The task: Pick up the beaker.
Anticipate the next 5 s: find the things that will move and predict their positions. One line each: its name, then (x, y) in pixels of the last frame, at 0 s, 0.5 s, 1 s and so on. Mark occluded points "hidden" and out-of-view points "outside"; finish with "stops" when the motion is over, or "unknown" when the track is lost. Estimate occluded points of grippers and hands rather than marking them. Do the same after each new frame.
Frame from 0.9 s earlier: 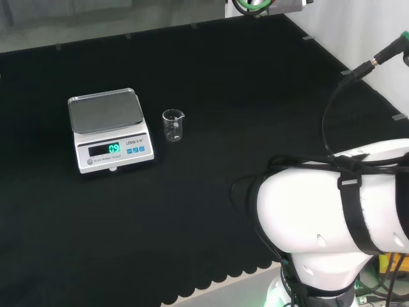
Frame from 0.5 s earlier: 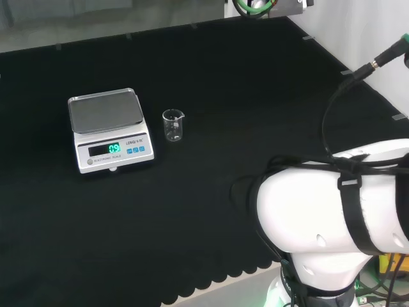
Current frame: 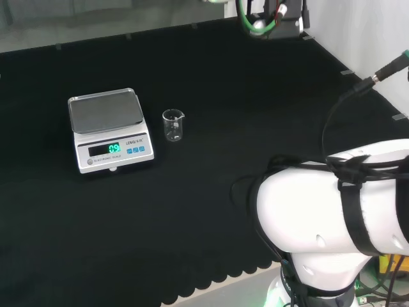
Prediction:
robot's hand: outside outside (200, 29) (189, 55) (172, 74) (165, 79) (160, 88) (162, 93) (165, 102) (167, 104) (169, 112)

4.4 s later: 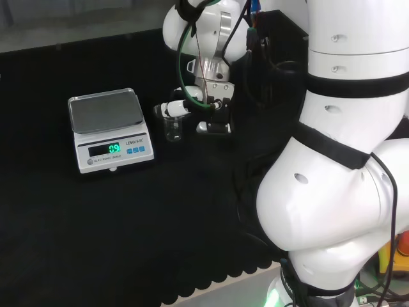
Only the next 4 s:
clear glass beaker: (173, 125) (173, 125) (173, 125) (173, 125) (172, 124) (172, 123) (172, 110) (175, 81) (178, 65)
robot's hand: (167, 103) (168, 111) (158, 111) (165, 117) (170, 125) (173, 135) (172, 118) (175, 83) (175, 64)

